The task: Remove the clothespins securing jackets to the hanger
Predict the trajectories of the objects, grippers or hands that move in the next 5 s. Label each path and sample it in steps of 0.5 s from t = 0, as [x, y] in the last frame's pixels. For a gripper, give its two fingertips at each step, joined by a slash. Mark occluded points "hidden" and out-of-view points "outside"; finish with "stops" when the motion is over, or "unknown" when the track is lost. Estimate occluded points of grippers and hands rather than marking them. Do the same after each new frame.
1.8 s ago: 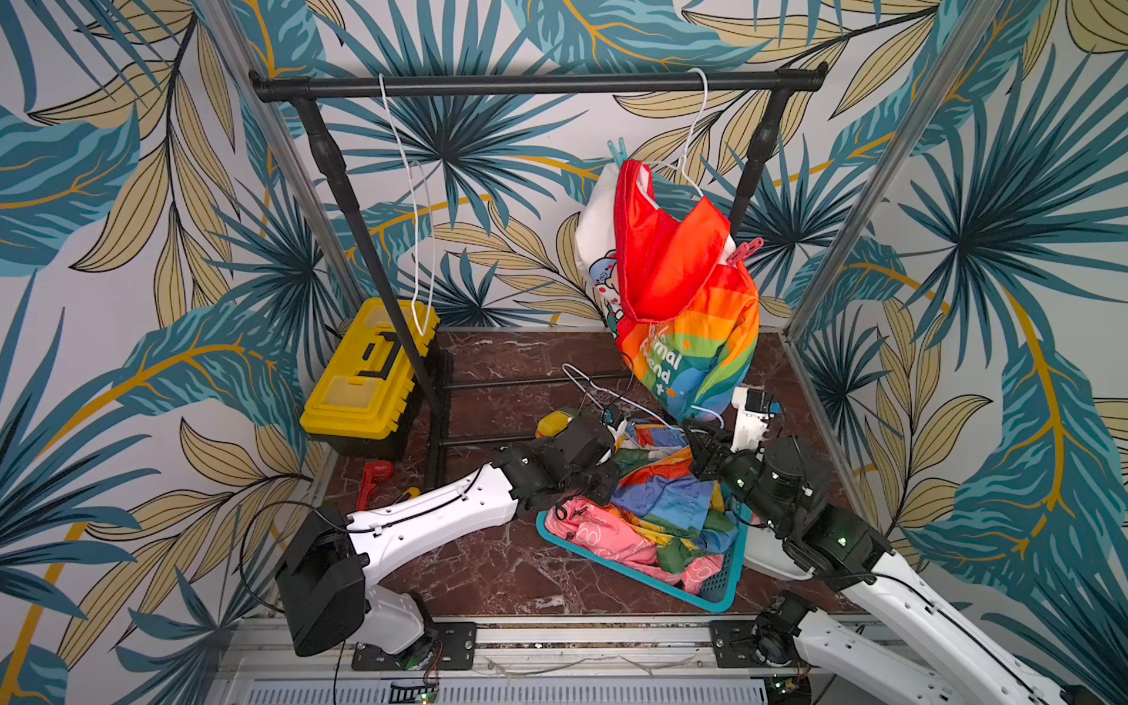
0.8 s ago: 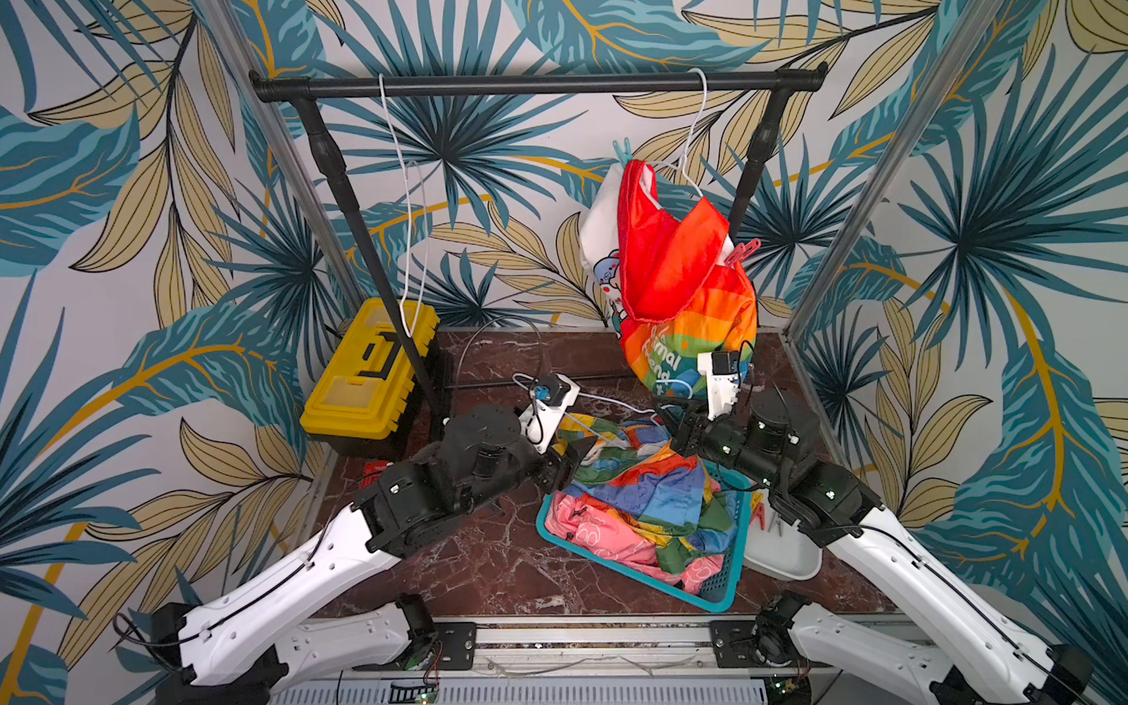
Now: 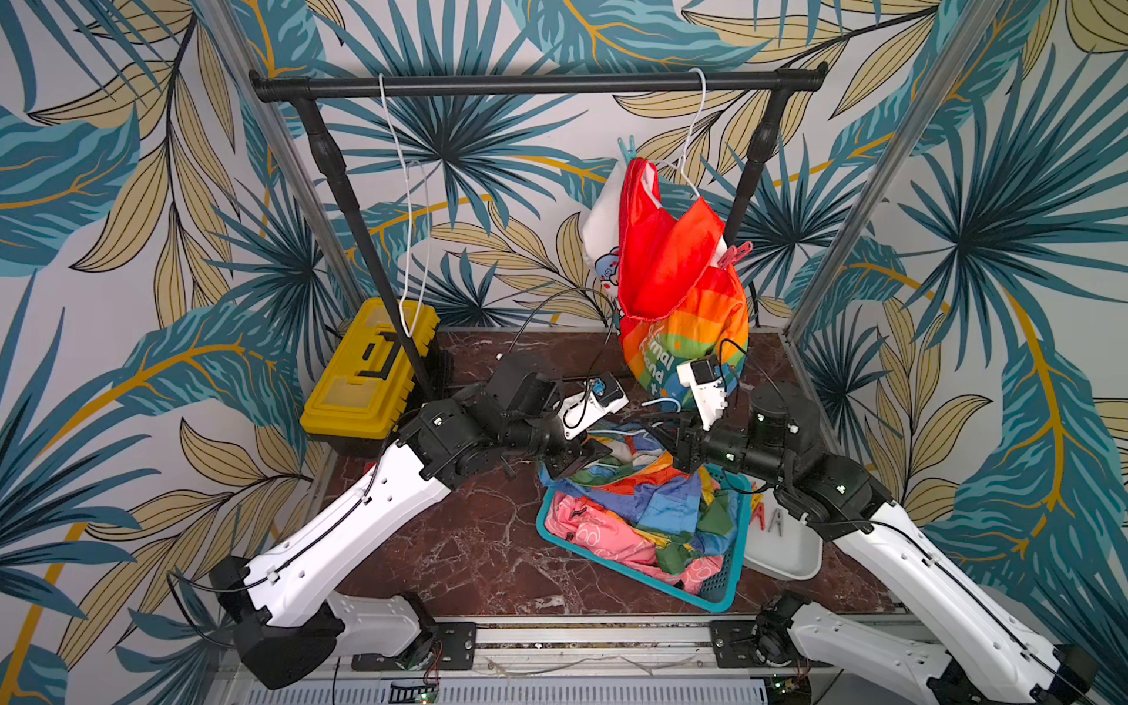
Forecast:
light blue wire hanger: [599, 435] [585, 448] [571, 458] [539, 463] [530, 464] [530, 462] [535, 457] [526, 455] [558, 416] [583, 349] [584, 260]
red clothespin: [735, 256] [733, 256] [733, 256] [738, 254] [747, 250] [756, 245] [763, 240] stops
teal clothespin: [628, 150] [629, 150] [629, 150] [626, 150] [619, 151] [609, 154] [600, 157] stops
robot's left gripper: [595, 426]/[608, 450] [608, 446]/[608, 446] [575, 455]/[576, 455] [530, 456]/[531, 456] [520, 454]/[520, 455] [521, 461]/[521, 462] [525, 455]/[526, 455] [516, 436]/[518, 439] [478, 399]/[526, 436] [412, 403]/[474, 423] [419, 413]/[479, 428]
robot's right gripper: [643, 420]/[644, 419] [641, 422]/[642, 421] [634, 430]/[659, 415] [627, 447]/[652, 427] [632, 439]/[655, 419] [628, 437]/[637, 424] [633, 445]/[636, 437] [646, 443]/[646, 442] [664, 428]/[664, 427] [697, 373]/[697, 373] [694, 296]/[694, 296]

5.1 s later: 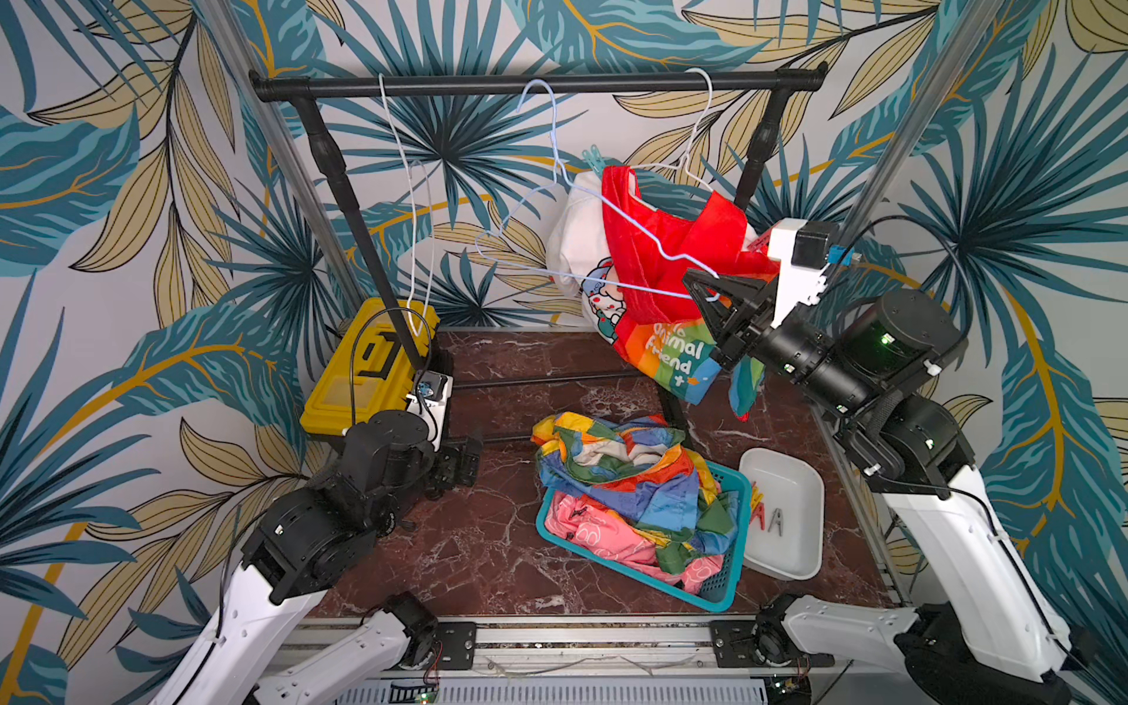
light blue wire hanger: [582, 231] [568, 150] [535, 214] [503, 218] [491, 218] [485, 214] [488, 204] [485, 214] [505, 216] [515, 216] [518, 218]
multicolour patchwork jacket: [640, 481] [640, 481] [640, 481] [640, 481] [639, 481] [641, 484] [644, 487] [624, 471] [615, 467] stops
teal plastic basket: [643, 523] [643, 523] [643, 523] [643, 523] [643, 523] [643, 523] [642, 522] [625, 499] [615, 491] stops
robot's left gripper: [421, 416]/[480, 431] [440, 426]/[496, 442] [448, 427]/[501, 444] [493, 433]/[538, 450] [505, 425]/[545, 425] [551, 427]/[580, 430] [606, 480]/[613, 484] [583, 496]/[588, 496] [554, 489]/[579, 491] [526, 444]/[570, 453] [531, 445]/[573, 462]
robot's right gripper: [689, 276]/[689, 275] [665, 199]/[666, 199] [633, 255]/[641, 250] [667, 327]/[707, 311] [672, 452]/[701, 454] [668, 484]/[696, 491] [650, 484]/[676, 492] [605, 465]/[632, 473] [600, 445]/[634, 454] [688, 390]/[730, 402] [763, 289]/[815, 305]

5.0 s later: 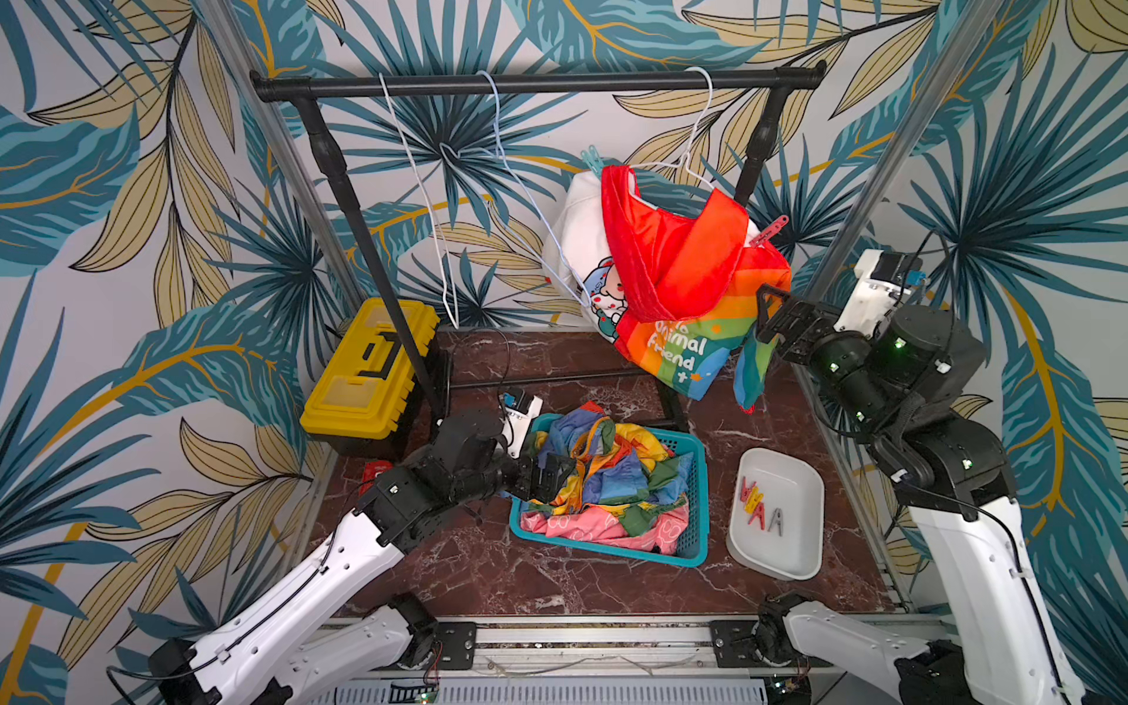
light blue wire hanger: [518, 219] [513, 218] [516, 217] [511, 218] [506, 219] [501, 216] [487, 214] [500, 208] [494, 209] [499, 205] [489, 209]
red and rainbow jacket: [670, 282] [666, 282] [665, 280] [664, 278] [663, 275] [675, 268] [691, 269] [691, 361] [689, 416] [658, 414] [626, 424]
white wire hanger: [679, 189] [679, 189] [681, 186] [683, 183] [685, 180] [702, 164] [719, 162] [713, 255] [695, 316] [660, 310] [611, 336]
red clothespin: [770, 231] [770, 230] [766, 232] [760, 234] [755, 236] [782, 226] [812, 236] [810, 330] [797, 387] [760, 370] [709, 384]
teal clothespin: [590, 159] [589, 160] [595, 155] [603, 148] [611, 141] [620, 122] [628, 110] [621, 196] [598, 265] [563, 271] [517, 302]
robot's left gripper: [531, 445]/[573, 462] [536, 449]/[576, 467] [535, 449]/[576, 467] [536, 450]/[577, 467] [533, 448]/[575, 464] [538, 452]/[580, 467] [526, 434]/[570, 448] [487, 383]/[540, 387] [478, 363]/[526, 357] [523, 361]/[566, 363] [529, 381]/[570, 386]
robot's right gripper: [763, 289]/[815, 305] [779, 255]/[832, 269] [753, 265]/[773, 269] [742, 265]/[758, 268] [729, 263]/[730, 263] [748, 237]/[749, 237] [780, 270]/[781, 269] [772, 362]/[772, 361] [768, 418]/[768, 417] [731, 392]/[731, 391] [691, 404]/[691, 403]

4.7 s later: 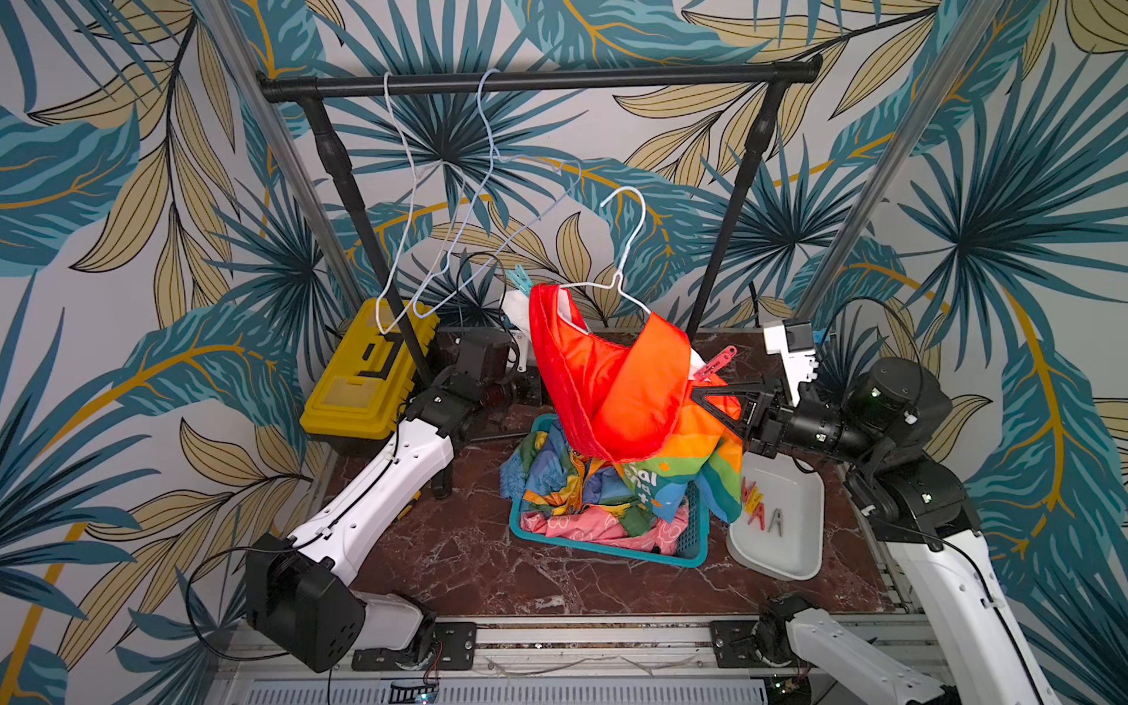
light blue wire hanger: [485, 208] [494, 211] [492, 213] [502, 215] [511, 217] [514, 218] [520, 216] [524, 214] [519, 215] stops
red and rainbow jacket: [633, 407] [620, 440] [615, 467] [615, 475] [613, 481] stops
white wire hanger: [613, 315] [609, 356] [613, 387] [609, 393] [602, 400] [595, 403] [587, 406] stops
red clothespin: [716, 365] [703, 402] [688, 419] [680, 427] [671, 434] [668, 435] [661, 434] [656, 435] [654, 435] [657, 434] [705, 426]
teal clothespin: [520, 280] [515, 322] [556, 362] [555, 370] [550, 377] hidden hidden hidden hidden hidden hidden
robot's left gripper: [530, 369]/[572, 373] [525, 406]/[565, 409] [516, 457]/[557, 460] [502, 444]/[545, 450] [560, 374]/[595, 381] [592, 363]/[605, 366] [594, 369]/[595, 369] stops
robot's right gripper: [696, 391]/[696, 390] [683, 426]/[683, 426] [677, 439]/[677, 439] [673, 446]/[673, 446] [661, 455]/[662, 454] [659, 458]/[660, 457] [657, 458]/[681, 442] [649, 437]/[667, 425] [649, 431]/[658, 425] [654, 427]/[659, 424] [701, 402]/[707, 401]

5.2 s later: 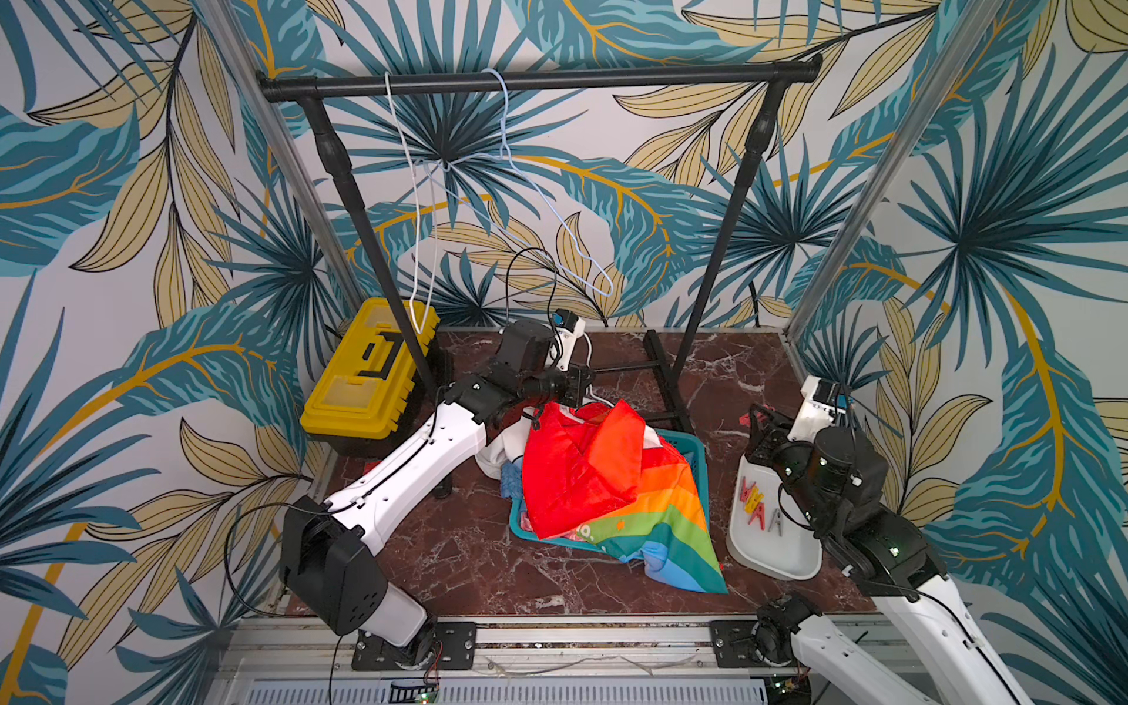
red and rainbow jacket: [608, 485] [607, 485] [611, 473] [620, 452] [646, 444] [666, 460] [670, 482] [630, 496] stops
white wire hanger: [582, 411] [578, 410] [586, 392] [602, 362] [644, 360] [676, 397] [678, 426] [600, 415] stops
red clothespin: [747, 419] [760, 483] [754, 495] [753, 499] hidden hidden hidden [753, 499] stops
teal clothespin: hidden hidden hidden hidden hidden [599, 321] [594, 349] [518, 379] hidden hidden [530, 395]
robot's left gripper: [594, 376]/[595, 376] [590, 374]/[591, 374] [588, 368]/[589, 369] [605, 324]/[606, 324] [649, 318]/[650, 318] [702, 356]/[704, 357] [691, 387]/[692, 388] [604, 379]/[605, 379] [607, 384]/[609, 384] [608, 381]/[610, 382] [514, 374]/[554, 379]
robot's right gripper: [752, 406]/[759, 407] [783, 483]/[789, 490] [759, 450]/[772, 461] [742, 483]/[743, 483] [701, 497]/[701, 497] [687, 486]/[687, 486] [680, 479]/[681, 480] [698, 427]/[712, 432] [631, 431]/[648, 425] [623, 431]/[624, 431] [625, 437]/[626, 437]

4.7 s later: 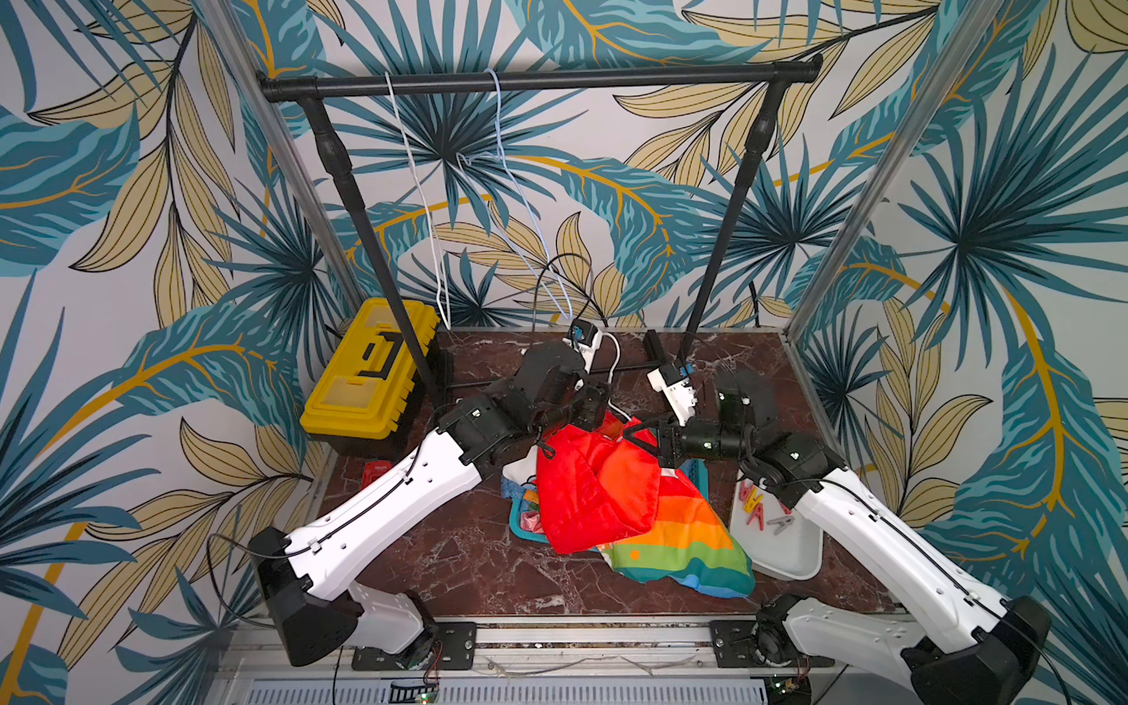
light blue wire hanger: [515, 217] [492, 206] [499, 203] [499, 208] [500, 213] stops
red and rainbow jacket: [626, 499] [619, 494] [610, 507] [608, 509] [606, 510] [605, 511] [604, 511] [604, 511] [604, 511] [606, 509] [617, 495]
white wire hanger: [601, 418] [596, 423] [577, 456] [572, 462] [568, 467] [564, 472] [564, 472] [564, 472] [565, 472] [575, 462] [617, 419]
teal clothespin: hidden [530, 395] [527, 421] [526, 424] [525, 427] [524, 430] [524, 430] [524, 430] [523, 430] [520, 430] [504, 430]
robot's left gripper: [582, 377]/[611, 388] [486, 379]/[523, 375] [486, 409]/[515, 392] [501, 433]/[519, 414] [510, 438]/[523, 420] [504, 440]/[518, 421] [510, 441]/[521, 423] [515, 434]/[519, 426] [516, 432]/[518, 429] [505, 430]/[506, 428] [495, 431]/[496, 429]
robot's right gripper: [626, 432]/[626, 432] [622, 442]/[622, 442] [606, 471]/[607, 470] [591, 492]/[591, 491] [592, 489]/[593, 488] [590, 489]/[591, 488] [590, 489]/[591, 488] [589, 489]/[590, 488] [589, 489]/[590, 488] [594, 482]/[595, 481] [648, 433]/[649, 433]

